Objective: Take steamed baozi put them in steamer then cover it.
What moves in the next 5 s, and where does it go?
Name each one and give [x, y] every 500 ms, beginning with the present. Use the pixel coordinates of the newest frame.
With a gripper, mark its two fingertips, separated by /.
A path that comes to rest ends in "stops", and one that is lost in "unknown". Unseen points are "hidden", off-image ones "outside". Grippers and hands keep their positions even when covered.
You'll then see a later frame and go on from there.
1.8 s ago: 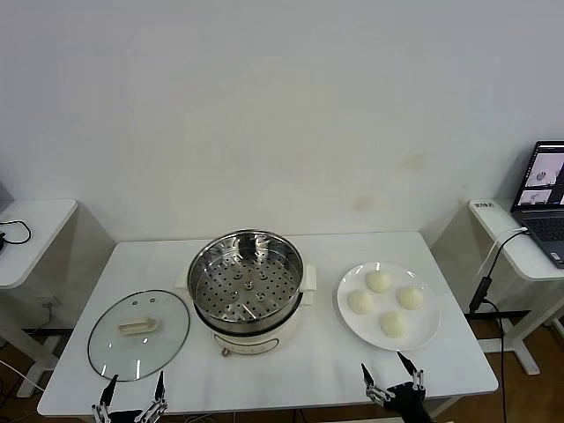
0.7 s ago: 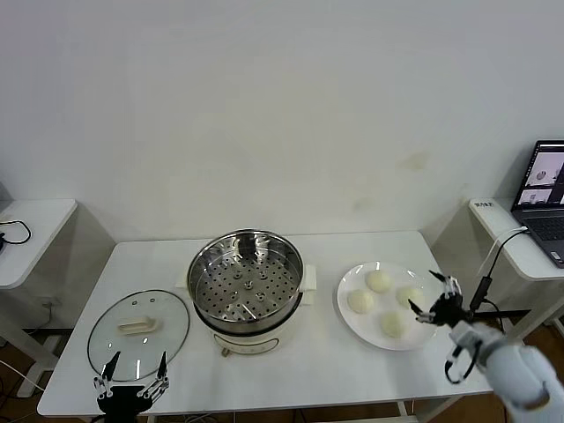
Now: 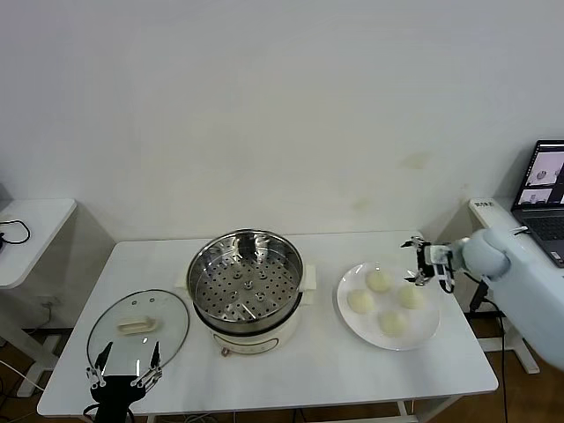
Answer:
white baozi: [379, 281] [379, 281] [379, 281] [380, 272] [382, 263] [383, 255] [325, 239] [266, 224] [248, 249] [242, 255] [244, 255]
robot's left gripper: [109, 344]/[154, 343] [106, 343]/[152, 342] [103, 342]/[148, 342] [102, 343]/[148, 342] [101, 343]/[147, 342] [99, 342]/[145, 342] [94, 340]/[140, 339] [88, 337]/[135, 335] [85, 335]/[133, 333] [81, 331]/[130, 329] [79, 330]/[128, 328]
robot's right gripper: [400, 254]/[404, 284] [389, 263]/[398, 291] [379, 265]/[387, 292] [375, 270]/[382, 293] [380, 268]/[386, 287] [374, 235]/[380, 255] [311, 198]/[321, 220] [251, 226]/[267, 244] [235, 249]/[255, 262] [233, 250]/[254, 260] [234, 237]/[262, 253]

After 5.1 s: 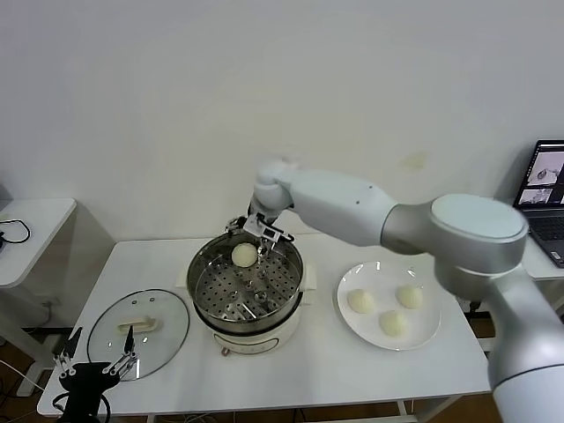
white baozi: [360, 301] [360, 301] [360, 301] [360, 301] [360, 301] [360, 301] [355, 293] [345, 265] [336, 237] [293, 246] [242, 264]
robot's left gripper: [78, 329]/[128, 327] [76, 322]/[125, 321] [80, 314]/[128, 314] [78, 316]/[126, 316] [74, 315]/[122, 315] [72, 315]/[120, 316] [69, 315]/[118, 315] [69, 315]/[117, 315] [69, 311]/[118, 311] [64, 309]/[114, 309] [62, 305]/[113, 305]
robot's right gripper: [238, 231]/[265, 249] [286, 214]/[306, 242] [356, 243]/[369, 274] [374, 277]/[385, 308] [367, 285]/[376, 314] [359, 286]/[367, 314] [360, 290]/[365, 309] [365, 267]/[370, 287] [336, 221]/[340, 244] [268, 228]/[271, 251] [227, 256]/[229, 279]

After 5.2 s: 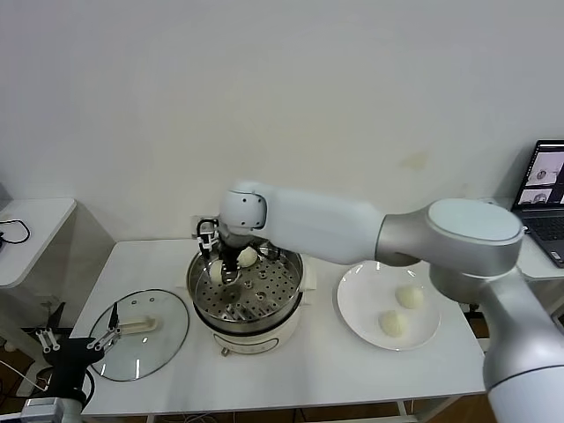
white baozi: [393, 323] [393, 323] [393, 323] [393, 323] [393, 323] [393, 323] [393, 323] [394, 322] [398, 312] [403, 303] [383, 260]
robot's left gripper: [61, 305]/[113, 304] [60, 304]/[111, 304] [57, 304]/[109, 303] [57, 302]/[109, 302] [67, 304]/[118, 305] [74, 310]/[124, 311] [72, 312]/[122, 314] [68, 312]/[119, 314] [67, 314]/[118, 315] [68, 312]/[119, 314] [67, 309]/[118, 311]
robot's right gripper: [224, 263]/[225, 285] [221, 266]/[222, 287] [219, 257]/[221, 289] [257, 237]/[265, 269] [356, 250]/[367, 283] [405, 294]/[417, 327] [408, 305]/[418, 337] [392, 308]/[401, 338] [394, 312]/[401, 336] [402, 296]/[409, 320] [379, 243]/[385, 268]

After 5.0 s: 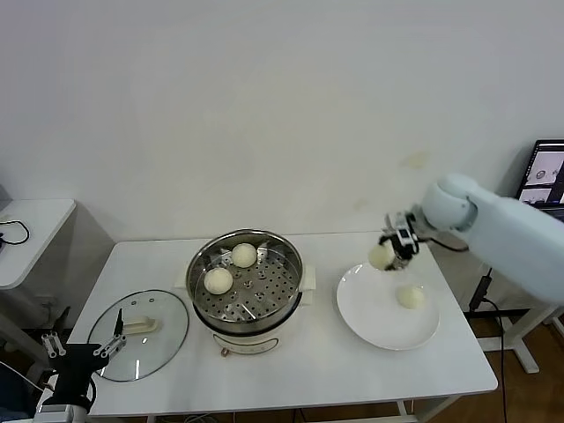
white baozi: [382, 256] [315, 255] [260, 265] [245, 295] [243, 304] stops
robot's left gripper: [67, 309]/[118, 311] [59, 310]/[110, 311] [52, 311]/[104, 311] [46, 312]/[99, 312] [45, 313]/[97, 312] [41, 306]/[95, 306] [49, 302]/[101, 304] [63, 302]/[113, 305] stops
robot's right gripper: [375, 239]/[381, 264] [298, 217]/[307, 242] [251, 261]/[267, 283] [235, 289]/[256, 307] [230, 294]/[259, 312] [236, 272]/[265, 294] [308, 241]/[326, 271] [389, 253]/[401, 284] [418, 276]/[428, 306] [414, 281]/[422, 309] [411, 285]/[418, 311]

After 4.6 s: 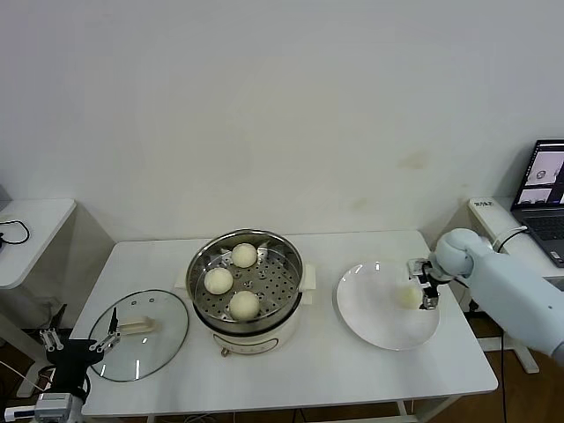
white baozi: [410, 297] [409, 294] [408, 291] [387, 260] [333, 231] [291, 239] [266, 265] [266, 274] stops
robot's left gripper: [64, 306]/[113, 309] [63, 306]/[112, 309] [62, 304]/[111, 306] [67, 301]/[115, 304] [64, 301]/[113, 304] [62, 300]/[111, 304] [61, 295]/[111, 299] [60, 294]/[110, 298] [56, 292]/[107, 295] [58, 294]/[108, 297] [74, 305]/[120, 310]
robot's right gripper: [413, 281]/[421, 309] [411, 286]/[418, 310] [410, 284]/[416, 305] [390, 250]/[396, 271] [332, 211]/[337, 235] [277, 228]/[280, 252] [270, 253]/[272, 277] [269, 258]/[271, 285] [272, 239]/[273, 271] [288, 217]/[278, 249] [338, 209]/[309, 231]

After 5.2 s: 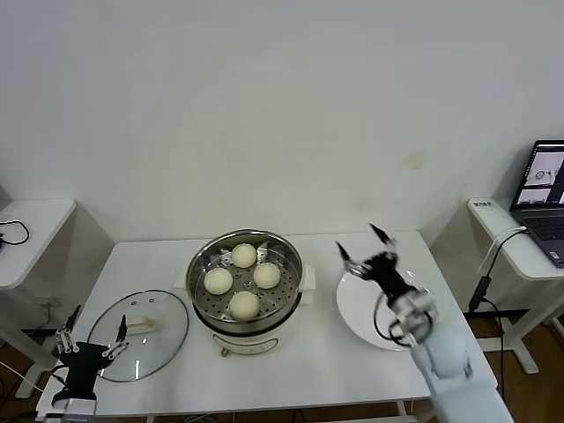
glass lid with cream handle: [138, 335] [138, 335] [138, 335] [138, 335] [138, 335] [137, 335] [133, 333] [127, 330] [103, 315] [116, 290] [171, 282]
robot's left gripper: [78, 308]/[122, 316] [102, 316]/[124, 337] [121, 313]/[128, 336] [125, 302]/[128, 324] [128, 296]/[131, 317] [128, 293]/[132, 315] [133, 302]/[135, 312] [125, 300]/[126, 302] [92, 286]/[93, 288] [103, 251]/[105, 253] [174, 235]/[175, 237]
robot's right gripper: [377, 226]/[344, 241] [437, 283]/[399, 288] [448, 312]/[410, 314] [452, 322]/[414, 323] [450, 326]/[412, 327] [443, 330]/[405, 331] [438, 331]/[400, 333] [433, 328]/[395, 332] [427, 327]/[389, 332] [425, 327]/[388, 332] [421, 326]/[383, 333]

